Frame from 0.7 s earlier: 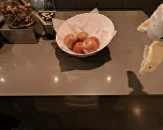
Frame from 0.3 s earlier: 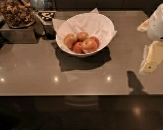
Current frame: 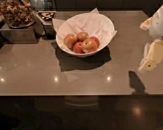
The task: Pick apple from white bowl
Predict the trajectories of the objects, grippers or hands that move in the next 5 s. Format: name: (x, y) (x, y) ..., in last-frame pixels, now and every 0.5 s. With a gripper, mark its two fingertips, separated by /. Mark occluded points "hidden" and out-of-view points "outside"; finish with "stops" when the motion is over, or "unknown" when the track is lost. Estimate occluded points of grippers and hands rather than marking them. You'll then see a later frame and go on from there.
white gripper with yellow fingers: (141, 71)/(141, 27) (133, 58)/(146, 21) (123, 49)/(138, 21) (113, 43)/(124, 24) (102, 36)/(111, 27) (99, 35)/(107, 28) (99, 32)/(104, 31) (88, 37)/(95, 35) (82, 41)/(89, 38) (78, 44)/(86, 40) (81, 47)/(89, 42)

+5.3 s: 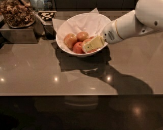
red-yellow apple with sticker: (89, 46) (89, 46) (89, 46) (89, 46) (89, 46) (89, 46) (89, 46) (90, 46) (91, 45) (91, 45) (91, 37)
white gripper with yellow fingers: (84, 49)/(92, 43) (83, 48)/(90, 42) (80, 47)/(88, 41) (81, 48)/(88, 42) (80, 49)/(89, 43) (80, 50)/(89, 43) (81, 50)/(89, 44) (82, 49)/(89, 44) (83, 48)/(90, 44) (83, 48)/(90, 44) (84, 38)/(90, 36)

